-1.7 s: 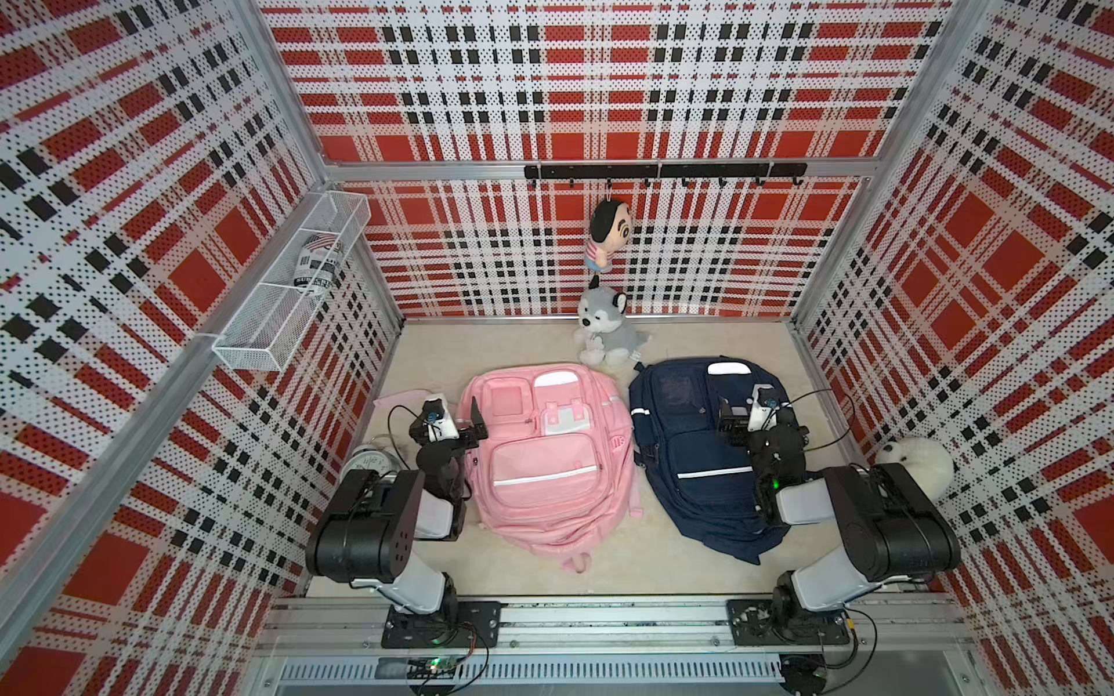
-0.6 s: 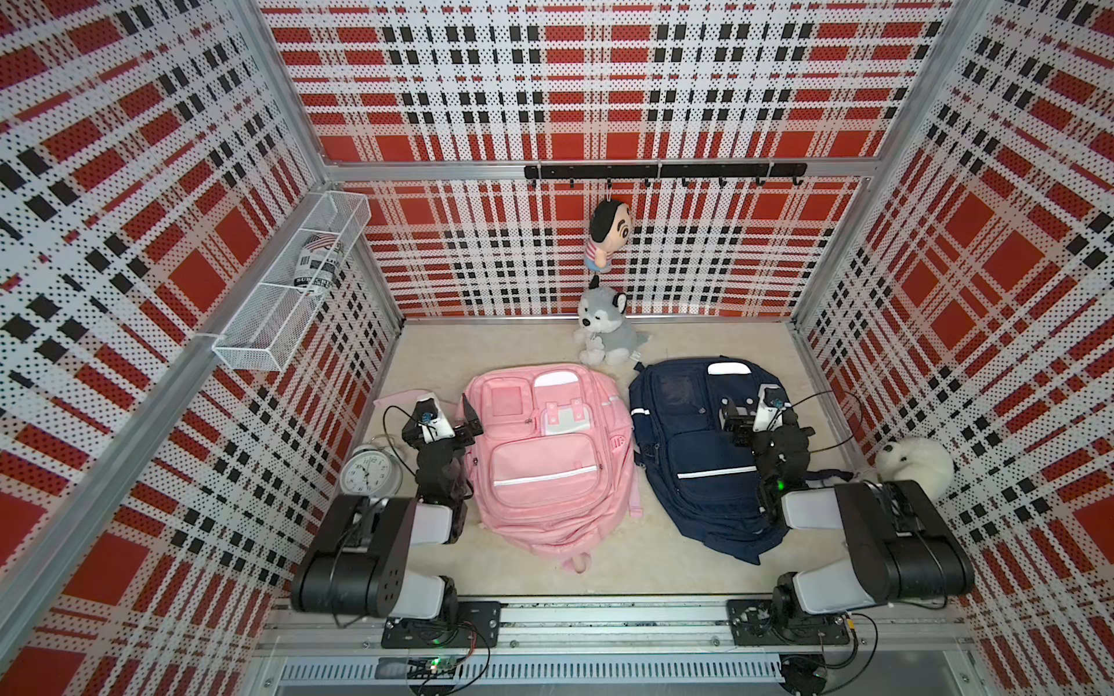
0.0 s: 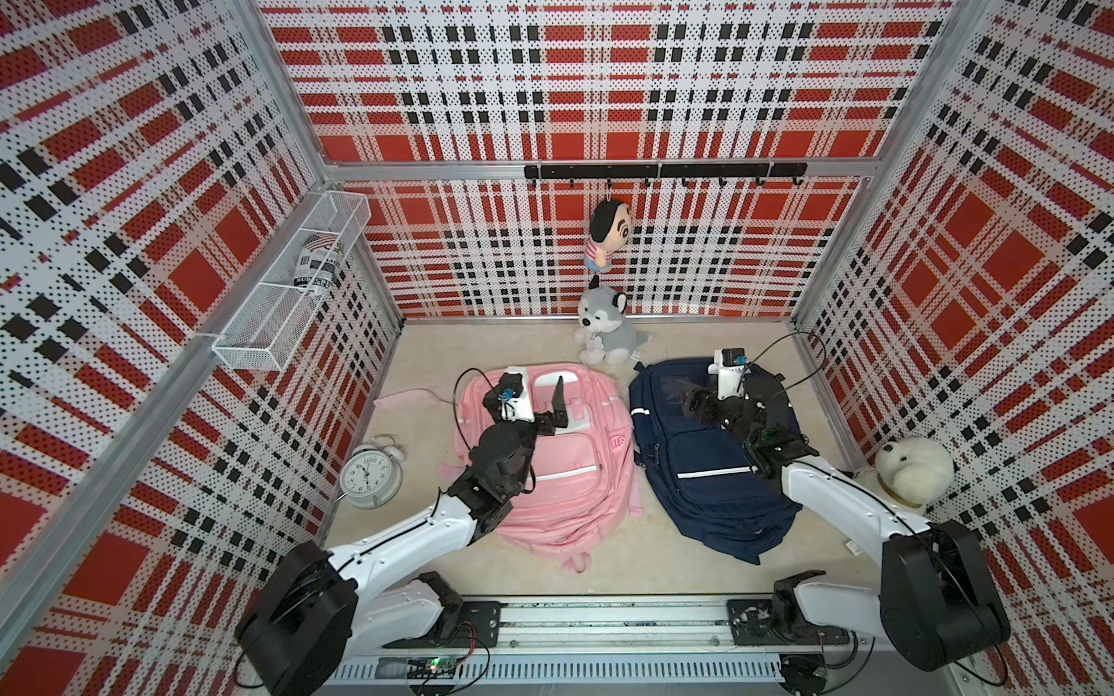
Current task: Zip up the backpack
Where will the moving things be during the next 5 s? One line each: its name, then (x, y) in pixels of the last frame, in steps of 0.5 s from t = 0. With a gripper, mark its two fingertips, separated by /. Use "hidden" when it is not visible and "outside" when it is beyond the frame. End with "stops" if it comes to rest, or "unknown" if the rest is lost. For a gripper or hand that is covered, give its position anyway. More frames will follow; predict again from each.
robot's left gripper: (513, 375)/(561, 379) (585, 399)/(625, 403) (563, 431)/(599, 421) (540, 425)/(575, 411) (533, 419)/(570, 409) (594, 380)/(635, 377) (621, 408)/(652, 405) (627, 410)/(652, 405) (632, 410)/(650, 406) (640, 408)/(643, 408) (639, 417)/(640, 416)
robot's right gripper: (680, 382)/(712, 378) (674, 415)/(703, 415) (672, 418)/(701, 422) (670, 410)/(700, 413) (668, 411)/(698, 413) (676, 409)/(705, 412) (675, 429)/(702, 433) (673, 437)/(700, 442) (666, 439)/(693, 444) (666, 440)/(693, 446) (654, 448)/(676, 453)

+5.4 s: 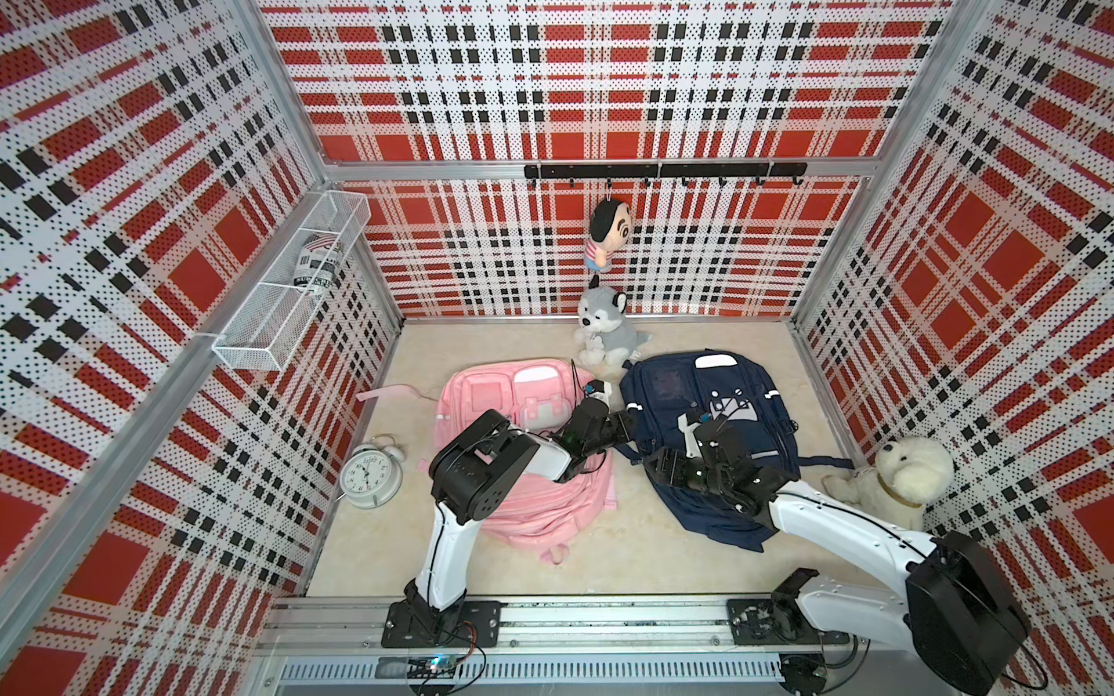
robot's right gripper: (644, 463)/(667, 468) (637, 460)/(658, 467) (636, 461)/(656, 467) (639, 452)/(655, 457) (638, 454)/(651, 458) (644, 457)/(650, 458) (649, 460)/(651, 461) (648, 458)/(649, 458) (660, 476)/(661, 476) (674, 482)/(675, 482) (663, 487)/(664, 487)

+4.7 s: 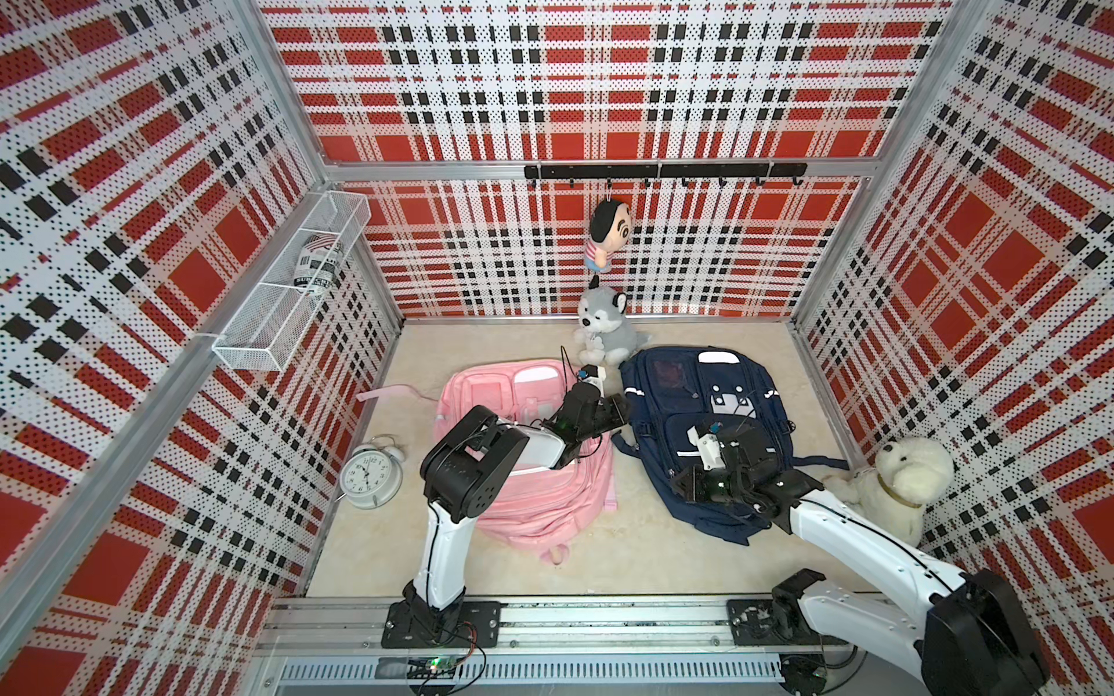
robot's left gripper: (631, 402)/(632, 401) (624, 401)/(632, 399) (639, 410)/(652, 408) (650, 441)/(663, 438) (646, 450)/(657, 447) (649, 452)/(659, 449) (653, 447)/(655, 447) (654, 443)/(656, 443) (645, 433)/(647, 432) stops
robot's right gripper: (671, 484)/(673, 484) (660, 483)/(662, 483) (658, 484)/(659, 484) (656, 474)/(658, 474) (655, 476)/(657, 476) (655, 479)/(657, 479) (657, 477)/(659, 476) (663, 477)/(665, 477) (663, 478)/(665, 477) (684, 489)/(686, 488) (697, 494)/(699, 494)

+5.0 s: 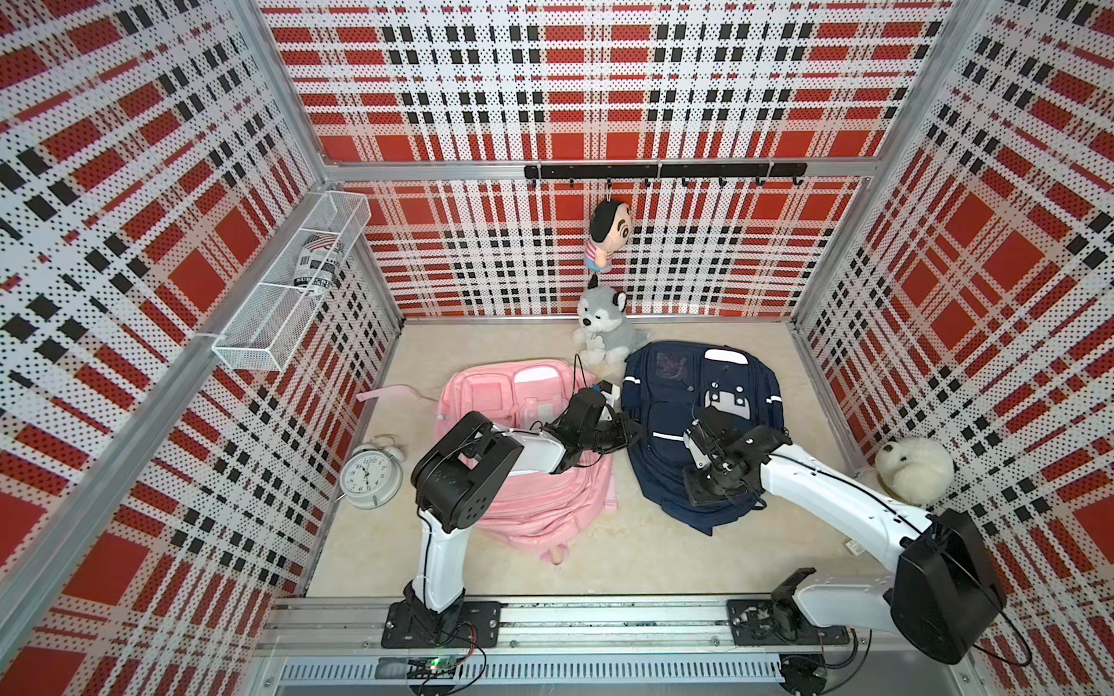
robot's left gripper: (642, 430)/(644, 429) (633, 426)/(639, 423) (636, 435)/(649, 430) (643, 460)/(657, 456) (646, 475)/(660, 470) (647, 474)/(659, 468) (651, 472)/(654, 470) (644, 467)/(646, 466) stops
robot's right gripper: (697, 494)/(699, 494) (679, 493)/(681, 493) (665, 487)/(667, 487) (660, 484)/(662, 484) (658, 482)/(660, 482) (659, 489)/(661, 489) (665, 498)/(667, 498) (668, 496)/(669, 495) (680, 498)/(682, 498) (696, 508)/(698, 508) (702, 506)/(704, 505)

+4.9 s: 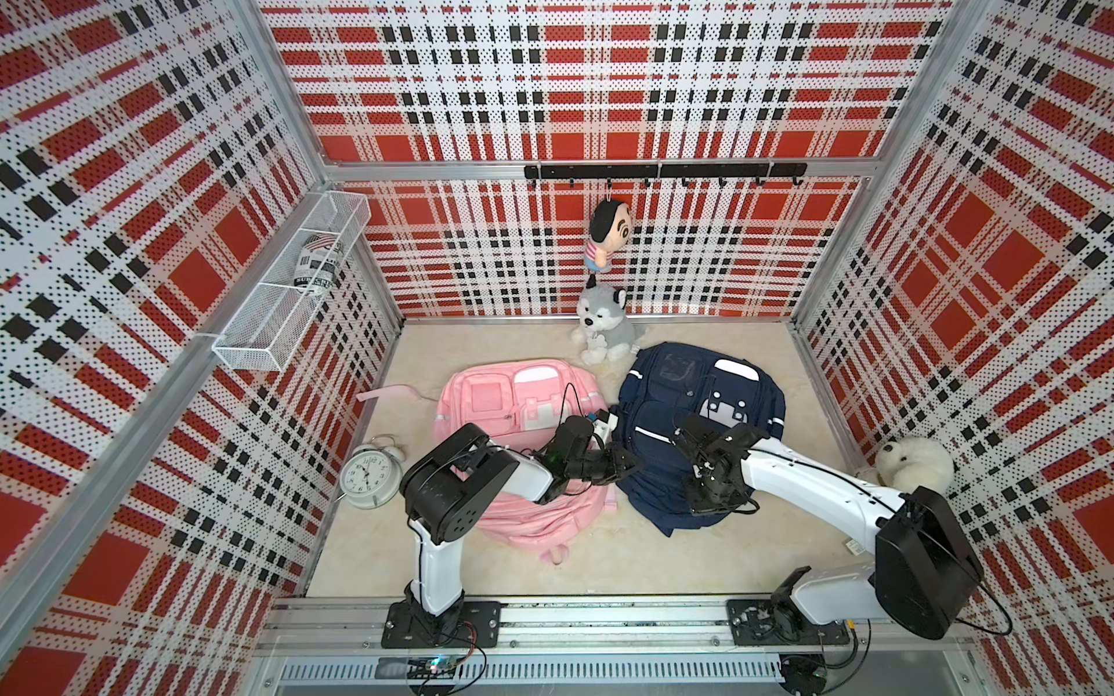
robot's left gripper: (640, 464)/(642, 463) (636, 465)/(645, 460) (655, 489)/(666, 482) (657, 488)/(669, 478) (662, 481)/(666, 478) (661, 480)/(663, 479) (658, 478)/(660, 476) (648, 475)/(650, 473) stops
robot's right gripper: (706, 507)/(708, 507) (680, 498)/(682, 498) (674, 497)/(676, 497) (670, 496)/(672, 495) (671, 499)/(673, 499) (671, 500)/(673, 500) (670, 498)/(672, 498) (677, 502)/(678, 502) (706, 511)/(708, 511) (726, 503)/(728, 503) (736, 480)/(738, 480)

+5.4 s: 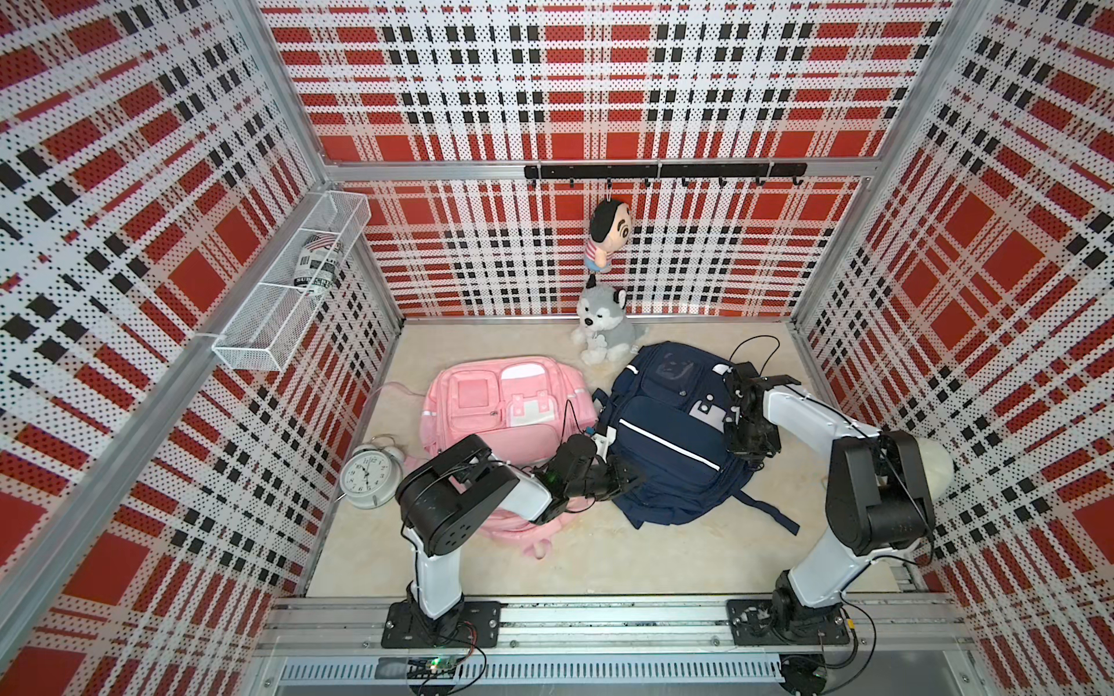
navy blue backpack: (684, 432) (684, 428) (690, 426) (693, 389) (693, 387) (693, 391) (693, 396) (700, 404) stops
robot's left gripper: (643, 476)/(645, 475) (656, 478)/(661, 475) (674, 483)/(692, 475) (627, 414)/(646, 409) (614, 409)/(633, 404) (590, 409)/(609, 404) (585, 407)/(603, 401) (593, 395)/(611, 390) (616, 385)/(632, 380) (627, 377)/(643, 373) (629, 383)/(643, 379)
robot's right gripper: (749, 455)/(751, 455) (738, 440)/(764, 439) (738, 426)/(767, 429) (703, 429)/(730, 432) (670, 406)/(692, 410) (628, 383)/(645, 388) (636, 410)/(653, 413) (654, 431)/(673, 431) (650, 433)/(669, 433) (651, 442)/(670, 443) (651, 442)/(671, 444)

